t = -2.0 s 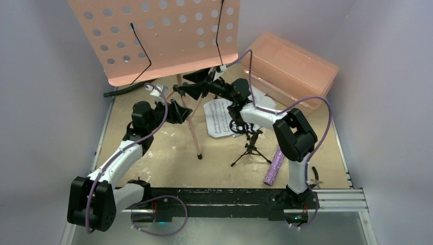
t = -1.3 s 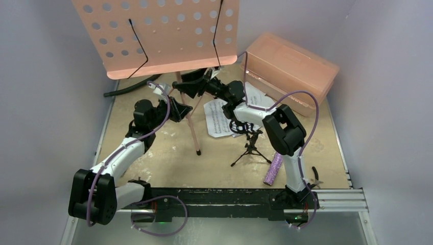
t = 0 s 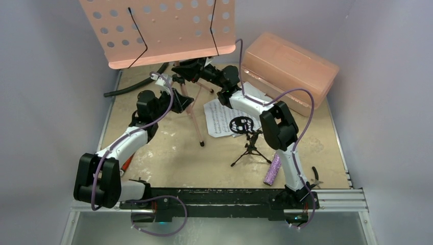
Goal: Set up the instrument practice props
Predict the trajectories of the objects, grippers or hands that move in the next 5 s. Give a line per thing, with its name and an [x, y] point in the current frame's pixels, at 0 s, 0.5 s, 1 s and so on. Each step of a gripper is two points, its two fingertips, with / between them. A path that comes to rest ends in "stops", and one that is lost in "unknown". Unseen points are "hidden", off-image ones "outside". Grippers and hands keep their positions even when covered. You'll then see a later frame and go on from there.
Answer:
pink music stand: [163, 48] [173, 44] [175, 43] [174, 44] [173, 45] [177, 47] stops
left gripper: [194, 99]/[191, 102] [199, 96]/[196, 100] [199, 96]/[197, 99] [199, 96]/[197, 100] [199, 97]/[196, 100] [201, 97]/[198, 100] [196, 101]/[201, 106] [185, 98]/[198, 108] [169, 87]/[181, 95] [167, 88]/[179, 99] [170, 93]/[185, 107]
right gripper: [172, 70]/[177, 65] [178, 65]/[182, 61] [179, 64]/[183, 60] [179, 65]/[183, 61] [179, 66]/[183, 62] [185, 76]/[193, 66] [200, 85]/[208, 73] [218, 83]/[231, 74] [233, 91]/[245, 81] [242, 104]/[253, 89] [252, 112]/[263, 107]

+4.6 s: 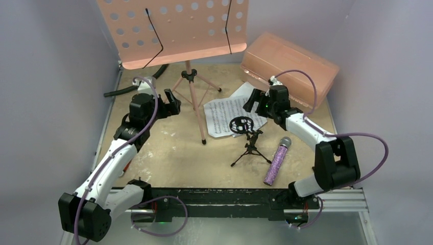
printed sheet music page: [237, 115] [237, 115] [237, 115] [237, 115] [236, 115] [234, 114] [229, 113] [227, 112] [231, 102] [242, 86] [252, 78]
left gripper: [168, 89]/[181, 103] [170, 94]/[187, 108] [173, 94]/[191, 109] [174, 90]/[192, 106] [174, 89]/[192, 105] [174, 90]/[192, 105] [174, 90]/[192, 106] [174, 90]/[192, 106] [175, 90]/[194, 105] [177, 91]/[198, 104] [180, 96]/[201, 109]
right gripper: [244, 108]/[254, 91] [254, 113]/[266, 112] [260, 115]/[270, 122] [260, 113]/[267, 119] [260, 115]/[267, 120] [259, 117]/[264, 120] [254, 115]/[256, 117] [242, 113]/[244, 114] [242, 103]/[243, 105] [250, 90]/[251, 92] [259, 89]/[260, 91]

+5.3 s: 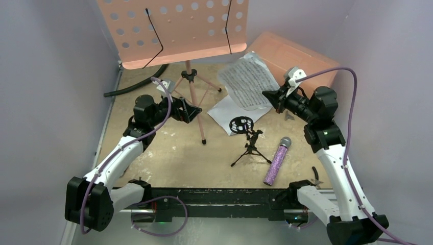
printed sheet music page: [248, 81] [242, 93] [233, 100] [223, 105] [220, 108] [215, 110] [212, 109] [215, 105] [206, 100] [204, 96] [209, 86]
left gripper: [182, 97]/[202, 110] [186, 101]/[201, 114] [190, 93]/[204, 111] [193, 96]/[204, 113] [195, 99]/[204, 115] [196, 102]/[206, 113] [202, 108]/[204, 111] [205, 108]/[206, 110] [202, 110]/[202, 112] [197, 103]/[198, 105] [199, 89]/[200, 92]
right gripper: [262, 92]/[263, 94] [259, 97]/[260, 99] [249, 99]/[250, 101] [237, 101]/[238, 102] [234, 104]/[234, 106] [229, 108]/[231, 110] [229, 109]/[231, 110] [228, 107]/[237, 104] [229, 93]/[246, 78] [232, 78]/[251, 66] [233, 72]/[253, 61]

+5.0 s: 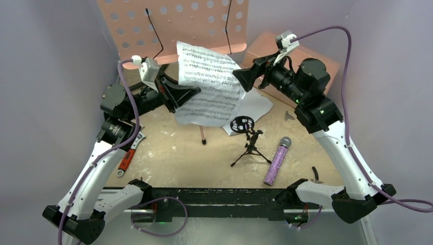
printed sheet music page: [209, 85] [202, 49] [199, 31] [192, 16] [178, 14] [174, 19] [178, 20] [183, 20] [187, 20] [189, 19] [194, 18]
left gripper: [200, 88]/[200, 91] [196, 64]/[197, 68] [190, 36]/[192, 39] [176, 9]/[179, 12] [163, 6]/[166, 9] [163, 13]/[166, 16] [166, 16]/[169, 18] [171, 16]/[174, 19] [175, 17]/[177, 20] [176, 17]/[179, 19] [180, 17]/[182, 19]
right gripper: [233, 72]/[253, 60] [237, 59]/[259, 45] [234, 56]/[255, 43] [230, 49]/[251, 35] [226, 43]/[244, 33] [224, 30]/[237, 26] [223, 26]/[230, 24] [223, 23]/[226, 21] stops

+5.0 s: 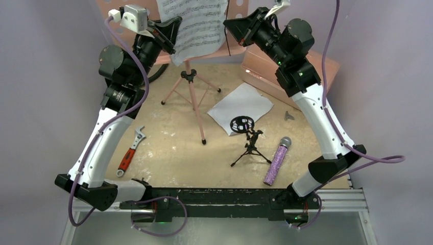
printed sheet music page: [194, 18] [200, 17] [207, 16] [214, 16] [211, 17] [212, 17] [214, 16] stops
left gripper: [179, 17]/[182, 19] [186, 16]/[189, 18] [193, 12]/[196, 15] [199, 13]/[202, 16] [191, 16]/[196, 18] [184, 14]/[188, 16] [187, 12]/[189, 14] [188, 12]/[191, 14] [183, 10]/[192, 14] [176, 13]/[194, 22] [170, 29]/[195, 49]
right gripper: [223, 23]/[225, 21] [222, 24]/[223, 22] [221, 24]/[222, 22] [221, 24]/[222, 22] [221, 24]/[222, 22] [221, 25]/[222, 23] [219, 26]/[221, 24] [219, 26]/[221, 24] [218, 26]/[223, 22] [219, 32]/[230, 25] [223, 47]/[241, 37]

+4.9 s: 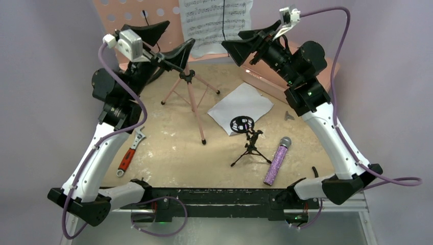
blank white paper sheet: [240, 109] [240, 109] [240, 109] [240, 109] [240, 109] [240, 109] [238, 108] [233, 106] stops
left gripper: [169, 22]/[195, 40] [176, 56]/[197, 83] [181, 86]/[198, 110] [183, 109]/[200, 122] [181, 105]/[201, 120] [183, 99]/[204, 115] [184, 97]/[204, 113] [184, 95]/[204, 111] stops
right gripper: [222, 43]/[239, 32] [228, 66]/[248, 57] [230, 76]/[248, 64] [241, 92]/[255, 93] [246, 104]/[259, 108] [249, 111]/[264, 119] [248, 108]/[263, 120] [245, 104]/[256, 115] [240, 102]/[249, 112] [239, 105]/[247, 114] [242, 112]/[252, 120]

